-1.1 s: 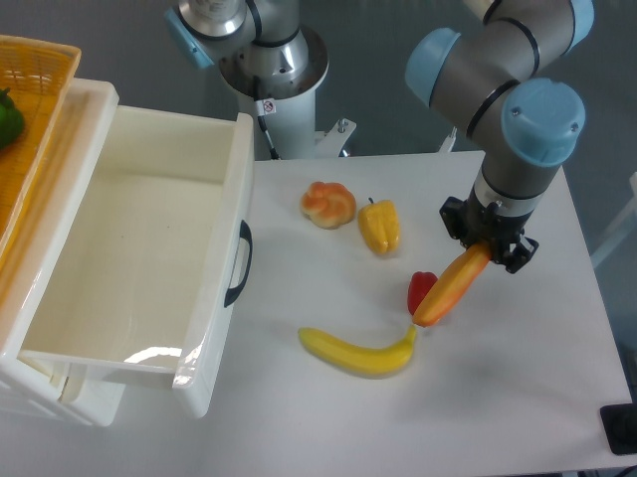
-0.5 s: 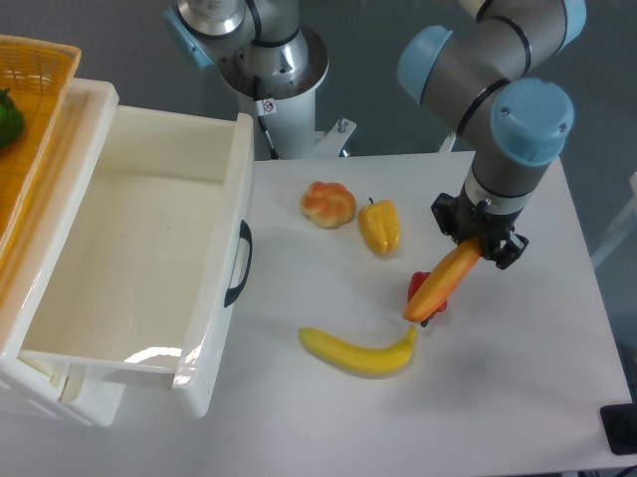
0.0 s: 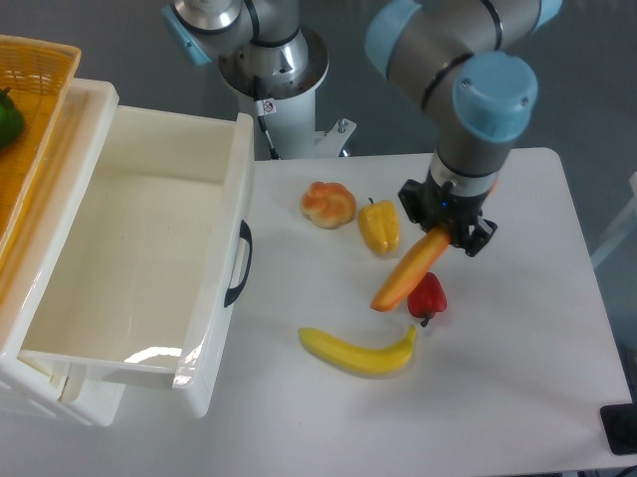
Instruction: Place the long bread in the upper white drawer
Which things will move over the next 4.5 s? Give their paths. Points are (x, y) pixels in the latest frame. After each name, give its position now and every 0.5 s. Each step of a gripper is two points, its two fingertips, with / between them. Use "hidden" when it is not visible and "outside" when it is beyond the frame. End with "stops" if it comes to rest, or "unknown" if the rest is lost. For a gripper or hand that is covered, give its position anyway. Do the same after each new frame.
long orange bread: (435, 241) (381, 214) (290, 191) (208, 199) (165, 231) (138, 262) (163, 281) stops
gripper: (436, 243)/(436, 243) (392, 218)/(392, 218) (293, 194)/(293, 194) (208, 207)/(208, 207) (161, 226)/(152, 223) (168, 250)/(105, 225) (165, 247)/(100, 221) (257, 236)/(184, 216) (446, 209)/(374, 213) (528, 226)/(462, 233)

